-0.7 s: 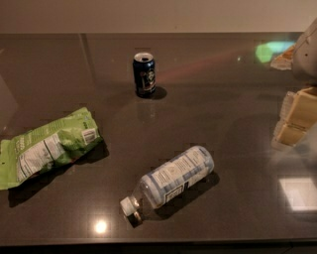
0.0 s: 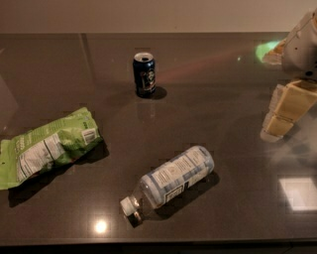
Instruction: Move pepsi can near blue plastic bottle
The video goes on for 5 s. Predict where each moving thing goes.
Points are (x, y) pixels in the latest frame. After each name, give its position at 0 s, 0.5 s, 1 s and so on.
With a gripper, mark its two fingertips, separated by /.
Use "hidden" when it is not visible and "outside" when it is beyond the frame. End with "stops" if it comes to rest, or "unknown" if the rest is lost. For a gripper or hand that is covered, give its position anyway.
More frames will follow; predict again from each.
blue pepsi can: (145, 75) (145, 75) (145, 75) (145, 75) (145, 75) (145, 75) (145, 75) (147, 75) (148, 75) (159, 81) (174, 89)
robot gripper: (266, 137)/(264, 60) (237, 124)/(239, 56) (207, 111)/(215, 53) (181, 100)/(193, 50) (164, 94)/(179, 51) (147, 89)/(164, 52) (142, 85)/(158, 55) (144, 82)/(157, 59) (145, 80)/(155, 63) (157, 86)/(166, 66) (174, 95)/(184, 72)

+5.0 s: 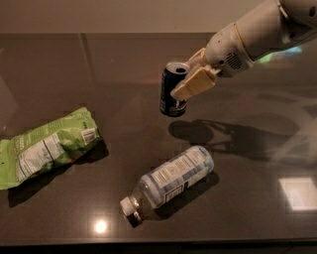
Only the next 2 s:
blue pepsi can: (174, 89) (187, 100) (192, 107) (194, 112) (196, 118)
robot gripper: (174, 95)/(184, 72) (186, 107)/(196, 82) (191, 115)/(201, 90) (193, 121)/(203, 95) (195, 126)/(205, 101)

